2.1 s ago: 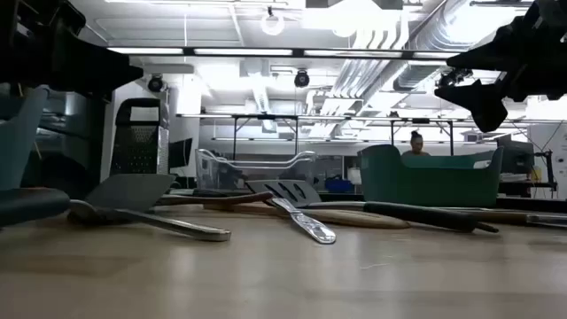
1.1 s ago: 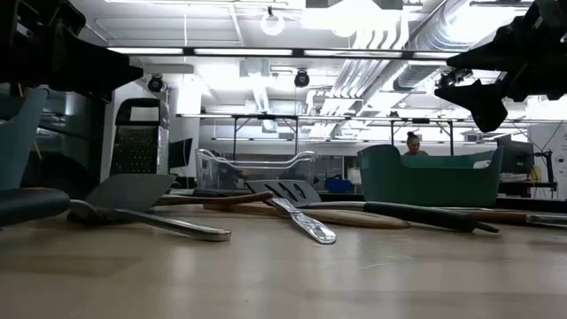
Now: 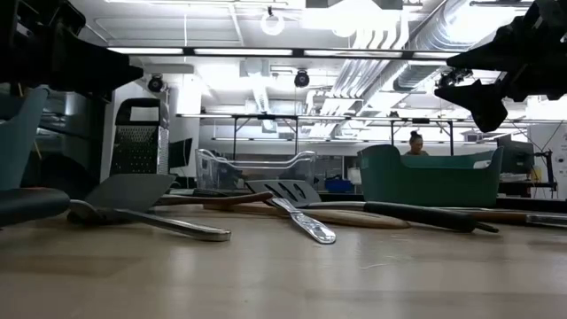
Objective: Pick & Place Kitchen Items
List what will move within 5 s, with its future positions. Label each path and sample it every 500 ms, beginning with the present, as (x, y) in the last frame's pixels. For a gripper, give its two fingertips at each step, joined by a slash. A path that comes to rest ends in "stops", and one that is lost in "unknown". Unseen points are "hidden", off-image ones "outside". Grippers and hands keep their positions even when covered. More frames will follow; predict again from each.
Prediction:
robot's right gripper: (446, 67)/(435, 94) (446, 67)/(435, 94) (446, 67)/(435, 94) (446, 67)/(435, 94) (460, 58)/(446, 96) (479, 65)/(475, 103) (500, 54)/(499, 93) (543, 59)/(529, 97) outside/(559, 135) outside outside

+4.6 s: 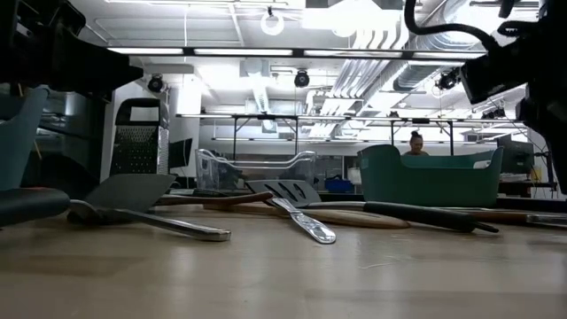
silver table knife: (560, 222) (560, 222) (560, 222) (561, 222) (562, 223) (565, 222) (530, 165) (494, 108) (458, 68) (419, 94) (404, 123)
robot's right gripper: outside outside outside outside outside outside (554, 127)/(549, 133) (442, 40)/(442, 46) (395, 57)/(396, 59) (383, 84)/(384, 83) (387, 126)/(389, 125)

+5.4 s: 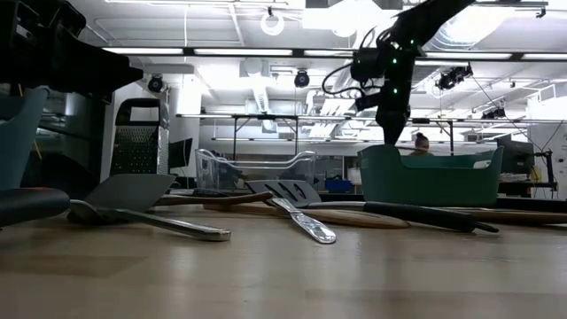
robot's right gripper: (389, 149)/(390, 148) (385, 168)/(386, 167) (385, 173)/(386, 172) (387, 176)/(390, 175) (389, 176)/(392, 175) (385, 168)/(395, 167) (389, 140)/(399, 140) (406, 123)/(414, 125) (417, 115)/(421, 118) (434, 121)/(438, 125) (457, 133)/(472, 136)

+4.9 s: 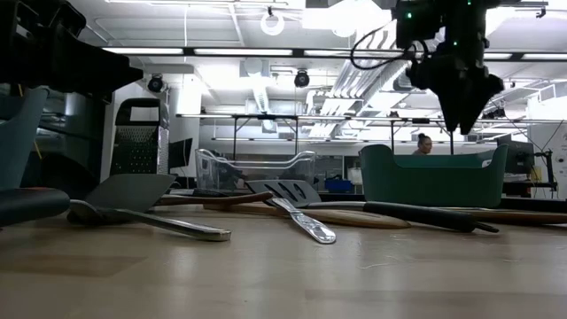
silver table knife: (498, 211) (498, 211) (498, 211) (498, 211) (498, 211) (498, 211) (499, 211) (501, 211) (500, 207) (475, 172) (434, 129)
robot's right gripper: (453, 129)/(465, 132) (460, 145)/(482, 147) (468, 177)/(492, 179) (461, 209)/(485, 209) (461, 213)/(484, 211) (467, 215)/(482, 213) (476, 221)/(483, 220) (478, 220)/(480, 220) (474, 208)/(475, 208) (439, 172)/(441, 173) (402, 119)/(404, 120)

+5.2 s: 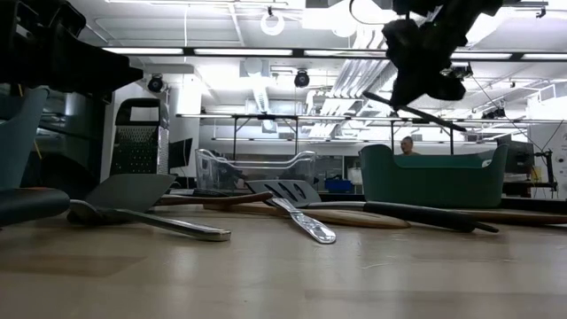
silver table knife: (415, 112) (405, 101) (403, 101) (412, 103) (424, 121) (430, 146) hidden hidden hidden hidden hidden
robot's right gripper: (392, 105)/(394, 107) (385, 92)/(385, 94) (385, 93)/(385, 94) (399, 94)/(400, 94) (413, 116)/(413, 116) (414, 144)/(414, 143) (413, 155)/(414, 155) (411, 172)/(411, 171) (414, 180)/(414, 180) (414, 174)/(415, 174) (407, 157)/(414, 157)

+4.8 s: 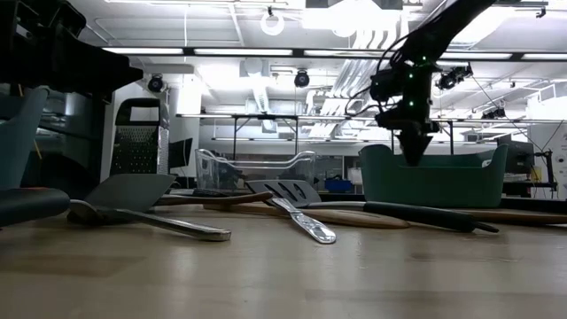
robot's left gripper: (141, 77)/(128, 67) (141, 77)/(128, 67) (141, 77)/(128, 67) (141, 77)/(128, 67) (141, 77)/(128, 67) (141, 77)/(128, 67) (141, 77)/(128, 66) (140, 76)/(125, 64) (143, 54)/(127, 37) (177, 41)/(159, 20) (180, 93)/(147, 68)
robot's right gripper: (411, 164)/(414, 164) (393, 137)/(398, 139) (393, 88)/(393, 91) (418, 44)/(409, 49) (426, 30)/(416, 38) (424, 34)/(416, 43) stops

